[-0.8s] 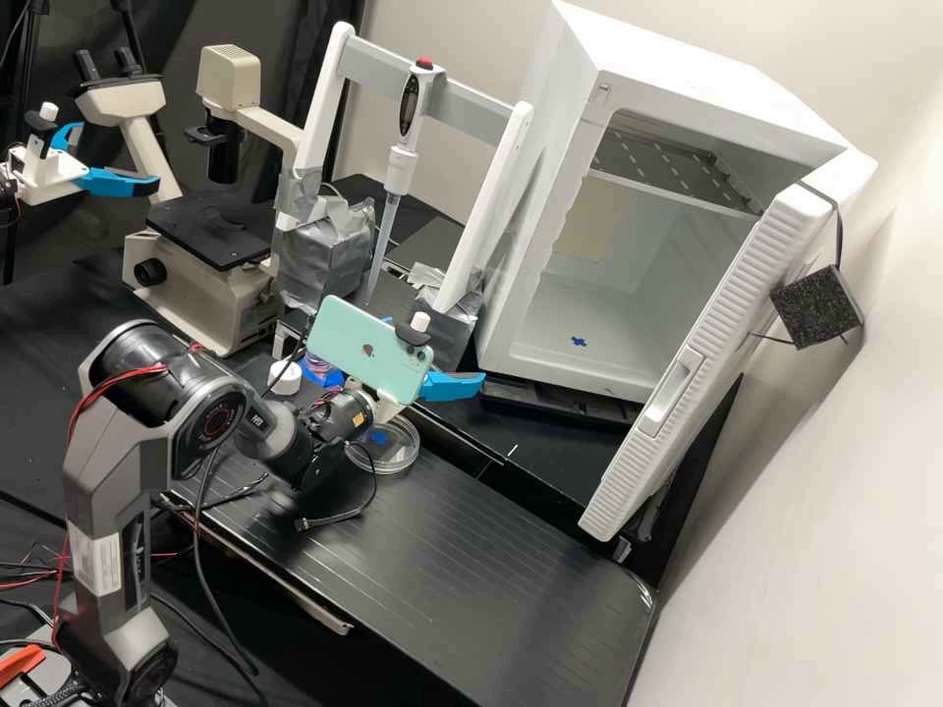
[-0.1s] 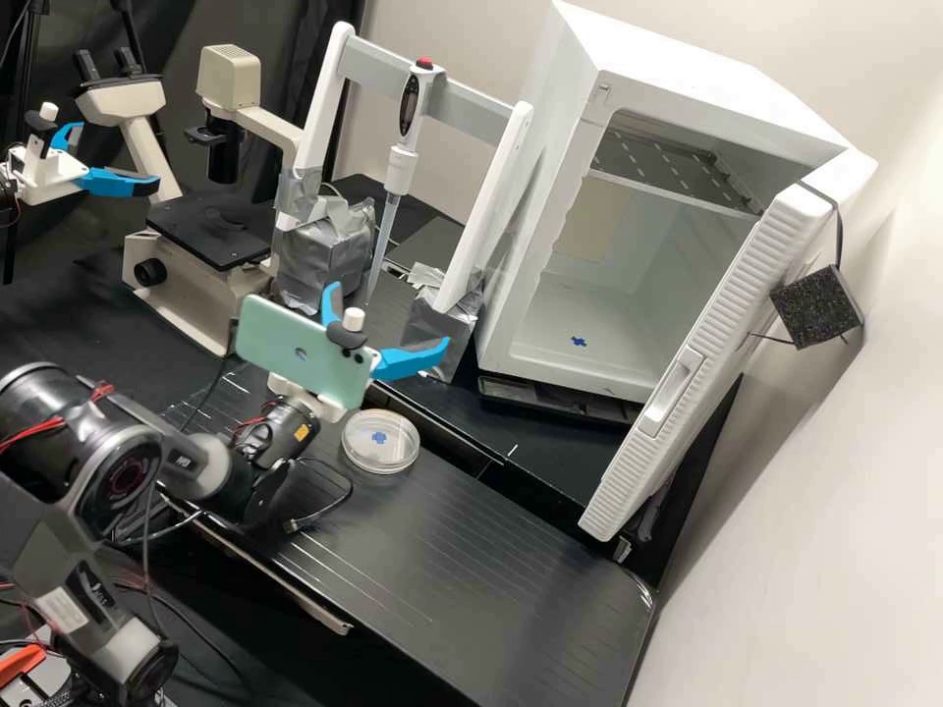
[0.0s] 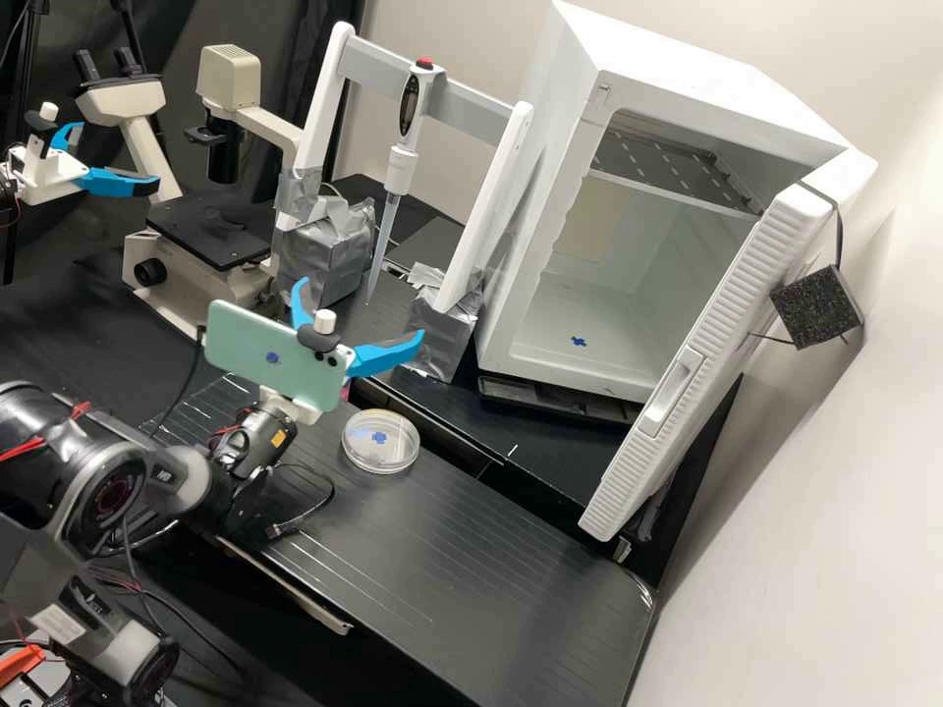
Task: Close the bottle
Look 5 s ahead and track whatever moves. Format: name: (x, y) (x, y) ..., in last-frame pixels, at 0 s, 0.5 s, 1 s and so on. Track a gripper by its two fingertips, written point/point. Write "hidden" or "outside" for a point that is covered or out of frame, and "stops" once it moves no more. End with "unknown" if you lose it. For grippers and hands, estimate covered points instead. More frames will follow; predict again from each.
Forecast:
white bottle cap: hidden hidden hidden hidden hidden hidden (284, 377) (293, 368) (303, 342) (319, 334) (323, 339)
robot's right gripper: (420, 339)/(309, 286) (342, 356)/(221, 324) (315, 362)/(293, 355) (323, 369)/(301, 361) (309, 360)/(286, 352) (306, 358)/(283, 350) (305, 364)/(282, 357) (308, 364)/(285, 357) (320, 329)/(297, 322) (346, 327)/(324, 320) (340, 330)/(319, 322)

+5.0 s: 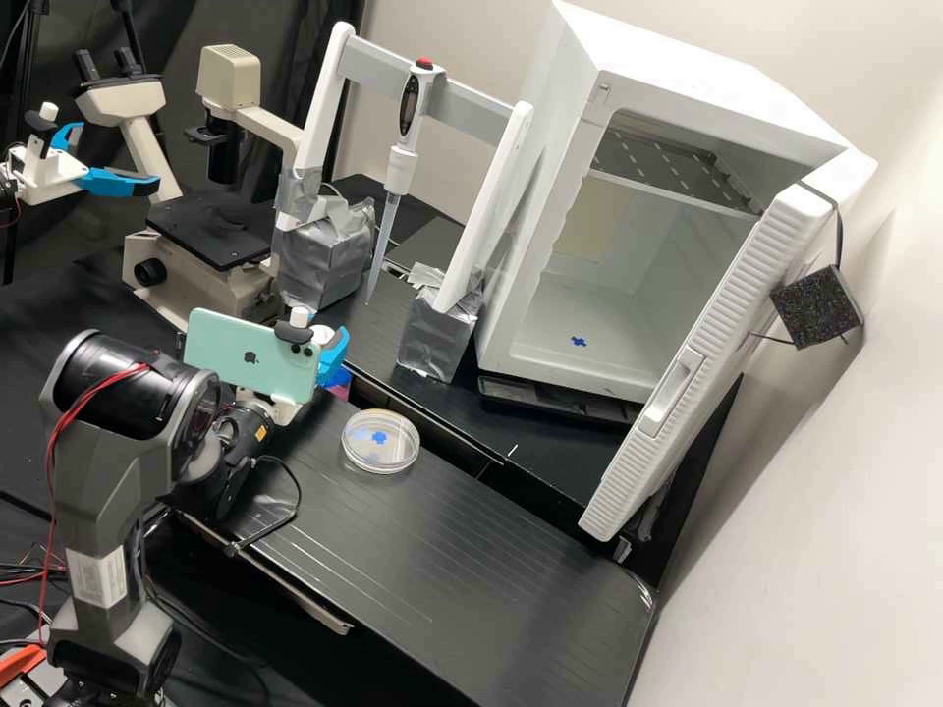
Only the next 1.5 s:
robot's right gripper: (340, 330)/(319, 322) (378, 355)/(271, 317) (376, 357)/(268, 318) (405, 363)/(296, 306)

